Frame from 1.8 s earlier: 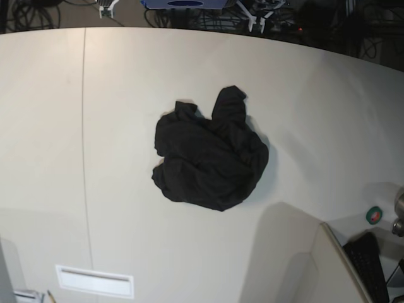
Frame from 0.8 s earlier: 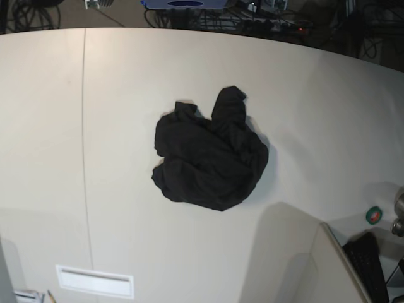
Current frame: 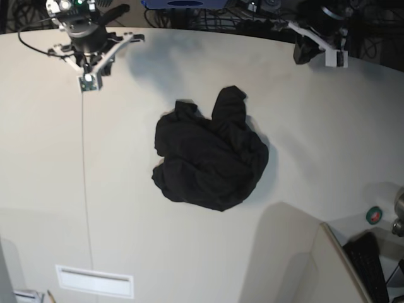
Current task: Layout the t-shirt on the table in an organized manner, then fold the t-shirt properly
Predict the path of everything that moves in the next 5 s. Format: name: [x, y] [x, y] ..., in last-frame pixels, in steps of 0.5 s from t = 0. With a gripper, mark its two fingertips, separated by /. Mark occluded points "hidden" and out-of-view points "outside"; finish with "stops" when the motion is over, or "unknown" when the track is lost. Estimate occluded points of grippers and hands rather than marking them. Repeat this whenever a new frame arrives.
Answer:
black t-shirt: [210, 155] [210, 155] [210, 155] [220, 151] [245, 132] [238, 133] [206, 156] [190, 161] [192, 153] [191, 150] [179, 164]
robot's left gripper: [296, 65]/[296, 65] [290, 137]/[279, 138] [276, 183]/[251, 191] [295, 143]/[294, 143] [308, 91]/[307, 91] [307, 103]/[306, 103] [254, 244]/[252, 244] [239, 163]/[238, 163] [238, 79]/[236, 79] [263, 137]/[262, 137] [139, 250]/[137, 249]
robot's right gripper: [110, 82]/[109, 82] [169, 137]/[139, 145] [168, 140]/[140, 148] [170, 139]/[143, 147] [199, 129]/[173, 139] [182, 131]/[182, 131] [84, 232]/[84, 232] [91, 176]/[91, 176] [116, 146]/[116, 146] [119, 136]/[114, 136] [97, 114]/[92, 114]

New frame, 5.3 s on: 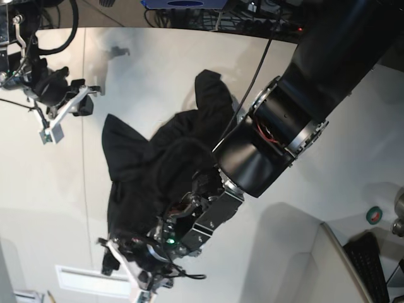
black t-shirt: [169, 174] [172, 168] [173, 168] [172, 166] [175, 165] [189, 169] [193, 169] [193, 167] [213, 159] [241, 154] [238, 156]
robot's left gripper: [131, 283]/[103, 272] [182, 212]/[152, 201] [246, 120]/[246, 120] [231, 127]/[203, 125] [233, 176]/[232, 176] [254, 254]/[253, 254] [267, 238]/[242, 240] [199, 137]/[199, 137] [281, 134]/[280, 134] [304, 136]/[304, 136] [285, 105]/[285, 105]
robot's right gripper: [88, 117]/[83, 117] [85, 138]/[80, 137] [112, 160]/[94, 159] [118, 147]/[117, 147] [132, 90]/[131, 90] [205, 71]/[204, 72] [186, 103]/[169, 112] [126, 173]/[109, 175] [145, 185]/[128, 186] [184, 170]/[157, 180] [218, 175]/[191, 188]

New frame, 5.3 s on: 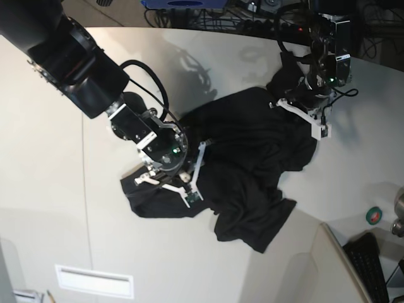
black t-shirt: [236, 158] [232, 170] [233, 163] [235, 156] [235, 151] [226, 152] [221, 152] stops
robot's left gripper: [288, 118]/[288, 118] [302, 150]/[302, 150] [311, 131]/[311, 131] [323, 117]/[322, 117] [320, 102]/[320, 102] [331, 112]/[331, 112] [336, 118]/[336, 118] [329, 95]/[329, 95] [343, 68]/[331, 82] [328, 89]/[323, 109] [329, 101]/[329, 102]
robot's right gripper: [188, 175]/[176, 181] [114, 158]/[112, 158] [111, 108]/[104, 108] [148, 158]/[126, 163] [145, 158]/[125, 163] [113, 162]/[113, 162] [81, 160]/[81, 160] [118, 144]/[105, 149] [138, 126]/[138, 126] [135, 122]/[135, 122] [108, 129]/[89, 130]

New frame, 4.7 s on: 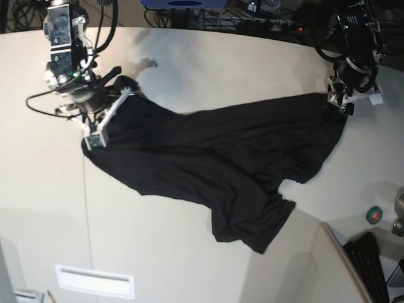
black t-shirt: [220, 152] [220, 152] [220, 152] [220, 152] [220, 151] [221, 150] [220, 147] [215, 142] [212, 139] stops
robot's left gripper: [331, 97]/[327, 117] [328, 105]/[328, 106] [330, 105]/[330, 105] [332, 105]/[331, 105] [332, 102]/[332, 102] [333, 98]/[333, 99] [339, 99]/[339, 100] [341, 100]/[341, 100] [341, 99]/[341, 99] stops
robot's right gripper: [110, 126]/[110, 126] [108, 138]/[88, 135] [131, 136]/[112, 132] [119, 131]/[119, 131] [138, 122]/[133, 121] [150, 115]/[135, 116] [103, 116]/[102, 116] [48, 112]/[48, 112] [71, 90]/[60, 86] [77, 115]/[55, 109] [90, 102]/[70, 101]

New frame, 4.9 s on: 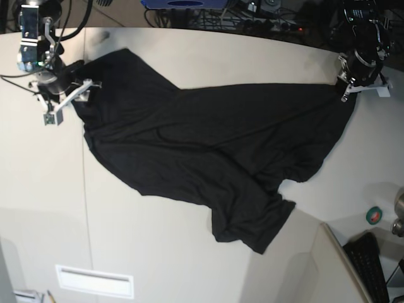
black t-shirt: [211, 138] [211, 138] [210, 138] [208, 174] [206, 211] [198, 241] [163, 247] [154, 209] [160, 184] [162, 175] [162, 175]
robot's left gripper: [341, 96]/[340, 97] [341, 96]/[341, 97] [341, 96]/[341, 96] [354, 117]/[354, 117] [325, 216]/[325, 216] outside outside [295, 158]/[295, 158] [302, 126]/[301, 126] [327, 98]/[298, 106] [340, 125]/[313, 135]
robot's right gripper: [89, 106]/[69, 104] [90, 128]/[70, 126] [89, 117]/[78, 116] [90, 116]/[89, 116] [62, 183]/[61, 183] outside outside [37, 135]/[36, 135] [38, 108]/[38, 108] [38, 99]/[38, 99] [40, 106]/[30, 104]

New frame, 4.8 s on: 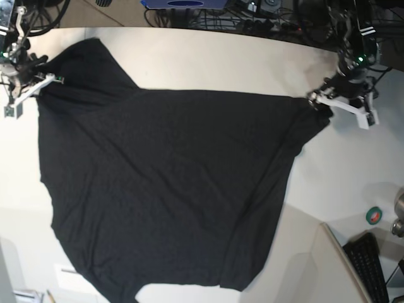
black t-shirt: [162, 175] [162, 175] [166, 172] [169, 169] [171, 166] [172, 165] [173, 163] stops
robot's left gripper: [349, 114]/[321, 126] [335, 122]/[310, 133] [323, 131]/[323, 131] [354, 109]/[354, 109] [356, 91]/[355, 91] [348, 96]/[348, 97] [353, 101]/[353, 102] [354, 102]/[354, 103] [350, 107]/[350, 107] [350, 104]/[349, 104] [359, 98]/[359, 98]
robot's right gripper: [39, 100]/[33, 98] [41, 107]/[30, 105] [40, 124]/[29, 122] [85, 136]/[75, 135] [63, 120]/[52, 119] [49, 109]/[29, 106] [59, 84]/[59, 84] [73, 63]/[73, 63] [55, 84]/[55, 84] [58, 95]/[39, 91] [56, 82]/[55, 82]

